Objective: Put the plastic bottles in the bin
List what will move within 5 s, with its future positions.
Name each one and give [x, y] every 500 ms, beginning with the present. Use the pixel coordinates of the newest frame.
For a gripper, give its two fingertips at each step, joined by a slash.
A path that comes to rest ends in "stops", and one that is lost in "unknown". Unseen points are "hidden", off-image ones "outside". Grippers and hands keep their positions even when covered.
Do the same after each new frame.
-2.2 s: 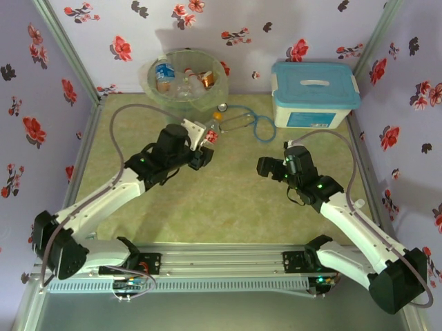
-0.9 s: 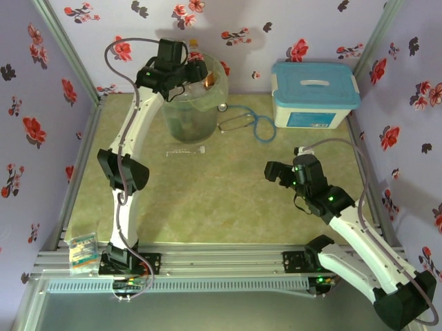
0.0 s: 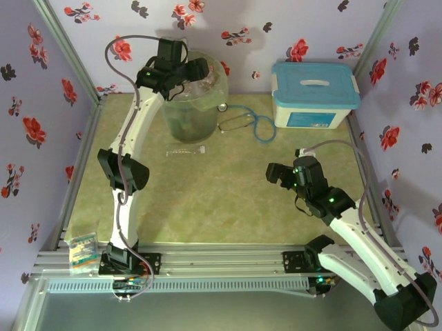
clear bottle with white cap: [186, 150] [186, 150] [186, 150] [186, 150] [186, 150] [186, 150] [184, 150] [179, 134] [170, 100] [175, 74] [183, 67]
robot's left gripper: [188, 71]/[203, 67] [190, 75]/[204, 74] [171, 53]/[192, 52] [135, 133]/[152, 119] [161, 163]/[164, 145] [175, 158]/[176, 142] [176, 154]/[175, 143] [170, 151]/[170, 142] [149, 117]/[153, 108] [151, 57]/[161, 49] [169, 58]/[180, 52]

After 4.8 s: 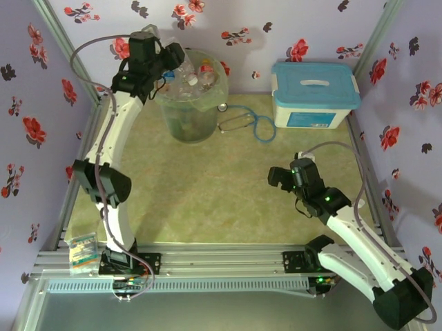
orange-capped bottle with red label: [206, 74] [206, 74] [206, 74] [206, 74] [206, 74] [205, 77] [204, 83] [205, 87] [204, 87] [204, 85] [206, 79]
clear bottle with white cap: [182, 63] [184, 72] [186, 74] [186, 74] [185, 75] [184, 77] [181, 83] [182, 87] [182, 86] [182, 84] [185, 79]
translucent bin with green liner: [187, 96] [187, 96] [187, 96] [187, 96] [187, 96] [186, 98] [185, 102] [186, 105] [185, 105] [186, 104] [187, 99]
bottle with blue label: [164, 74] [165, 76] [165, 78] [164, 79] hidden hidden hidden [159, 89] [159, 89] [159, 88] hidden
robot's left gripper: [166, 56]/[177, 50] [167, 62]/[182, 56] [167, 65]/[184, 60] [174, 65]/[191, 62] [182, 69]/[193, 69] [182, 72]/[191, 73] [185, 79]/[193, 80] [181, 80]/[194, 81] [179, 73]/[192, 73] [181, 68]/[191, 68] [183, 67]/[193, 68]

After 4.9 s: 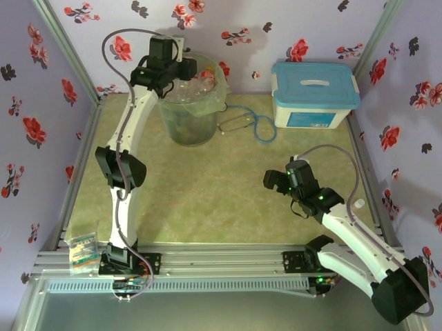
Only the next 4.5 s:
robot's left gripper: [183, 66]/[192, 66] [187, 70]/[196, 71] [187, 69]/[195, 69] [181, 69]/[200, 69] [161, 55]/[188, 56] [103, 138]/[131, 132] [104, 176]/[129, 168] [111, 160]/[135, 153] [119, 155]/[143, 152] [117, 154]/[141, 151]
robot's right gripper: [270, 175]/[294, 181] [270, 176]/[293, 182] [270, 176]/[293, 182] [270, 175]/[293, 181] [268, 170]/[292, 174] [281, 156]/[307, 159] [298, 160]/[322, 163] [297, 150]/[321, 154] [305, 152]/[328, 158] [304, 150]/[327, 156]

